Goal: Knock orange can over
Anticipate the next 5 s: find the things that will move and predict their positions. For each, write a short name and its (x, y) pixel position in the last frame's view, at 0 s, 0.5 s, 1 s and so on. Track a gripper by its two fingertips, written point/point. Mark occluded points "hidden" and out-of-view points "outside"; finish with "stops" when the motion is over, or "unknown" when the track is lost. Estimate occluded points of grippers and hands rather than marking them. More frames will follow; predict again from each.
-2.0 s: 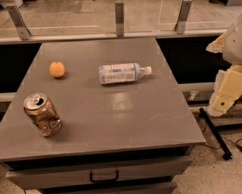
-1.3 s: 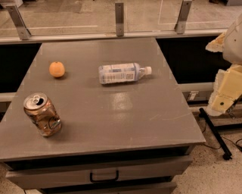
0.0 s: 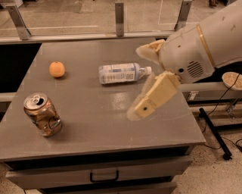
robot gripper: (131, 117)/(138, 51) (122, 113)/(130, 47) (123, 115)/(130, 50) (112, 129)/(119, 71) (99, 139)/(108, 86) (97, 138)/(106, 84) (92, 136)/(104, 83) (86, 137)/(98, 82) (79, 139)/(91, 84) (70, 142)/(83, 88) (60, 144)/(74, 90)

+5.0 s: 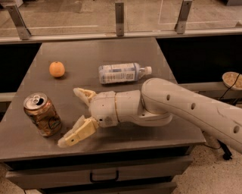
orange soda can: (43, 114) (43, 114) (43, 114) (43, 114) (42, 115) (38, 120) (39, 119) (50, 107) (62, 95) (71, 92) (77, 94)
robot gripper: (60, 144)/(74, 90) (50, 147)/(64, 89) (42, 150)/(55, 89) (35, 154)/(47, 92) (29, 150)/(39, 98) (26, 138)/(35, 108) (29, 133)/(36, 110) (42, 120)/(47, 100) (54, 107)/(59, 90) (65, 105)/(69, 88) (75, 108)/(77, 91)

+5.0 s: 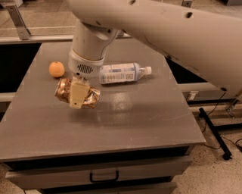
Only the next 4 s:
orange soda can: (77, 94) (89, 93) (98, 91) (101, 91) (102, 92) (104, 95) (105, 95) (104, 100) (105, 99)
robot gripper: (75, 108)/(77, 91) (88, 107)/(89, 91) (99, 106)/(98, 90) (102, 106)/(101, 90) (103, 106)/(102, 91) (104, 108)/(103, 93) (104, 110)/(104, 94) (101, 121)/(101, 80) (101, 121)/(102, 80)

